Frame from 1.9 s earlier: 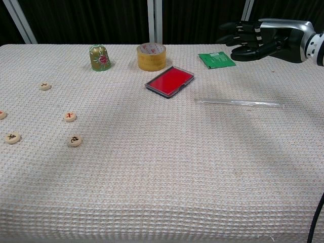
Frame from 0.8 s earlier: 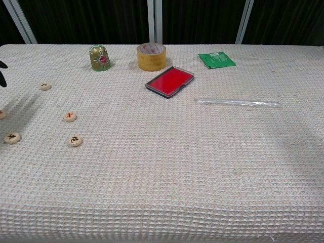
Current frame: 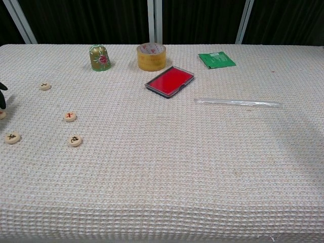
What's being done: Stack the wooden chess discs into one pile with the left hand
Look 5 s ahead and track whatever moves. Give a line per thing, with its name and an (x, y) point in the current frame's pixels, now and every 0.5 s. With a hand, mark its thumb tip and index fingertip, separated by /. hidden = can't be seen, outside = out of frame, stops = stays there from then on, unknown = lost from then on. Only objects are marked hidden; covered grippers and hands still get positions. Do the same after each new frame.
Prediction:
wooden chess disc with red character: (1, 115) (1, 113) (35, 77) (42, 79) (45, 82) stops
left robot hand: (0, 120)/(4, 108) (0, 118)/(3, 108) (33, 82)/(38, 72) (41, 83)/(45, 75) (44, 85)/(47, 78) (43, 87)/(45, 79) (40, 83)/(45, 70) (19, 105)/(27, 89) (2, 137)/(11, 121) (7, 145)/(17, 131) (11, 141)/(19, 129)

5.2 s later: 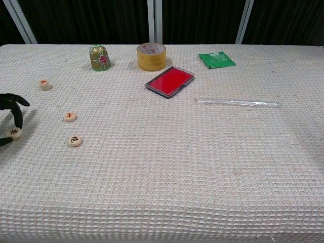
wooden chess disc with black character: (14, 134) (28, 90) (41, 79) (39, 80) (39, 80) (40, 80) (40, 80) (40, 80) (40, 80) (40, 80) hidden
left robot hand: (12, 139)/(19, 128) (27, 95)/(32, 86) (41, 84)/(44, 76) (39, 84)/(42, 76) (39, 84)/(42, 76) (40, 84)/(43, 76) (41, 84)/(44, 77) (43, 88)/(48, 78) (44, 97)/(55, 82) (58, 115)/(68, 103) (65, 120)/(74, 110)

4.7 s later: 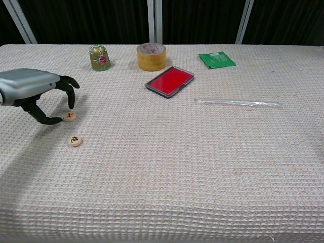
wooden chess disc with red character: (70, 117) (70, 116) (70, 100) (52, 86) (38, 76) stops
left robot hand: (62, 119)/(71, 108) (67, 121)/(75, 112) (67, 105)/(74, 96) (51, 90)/(56, 82) (37, 79)/(41, 72) (35, 80)/(38, 73) (36, 80)/(39, 73) (37, 81)/(41, 74) (35, 77)/(41, 67) (27, 84)/(38, 70) (45, 123)/(58, 106)

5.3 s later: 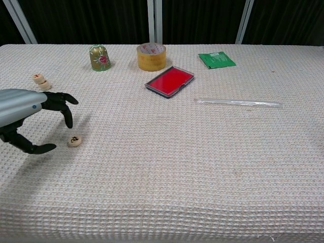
wooden chess disc with black character: (75, 141) (75, 141) (75, 140) (62, 89) (46, 60) (40, 68) (36, 72) stops
left robot hand: (56, 146)/(70, 128) (73, 146)/(85, 132) (71, 146)/(79, 135) (59, 94)/(65, 84) (44, 64)/(47, 56) (39, 72)/(42, 64) (36, 76)/(38, 68) (35, 77)/(38, 70) (31, 75)/(36, 66) (13, 61)/(18, 46) outside

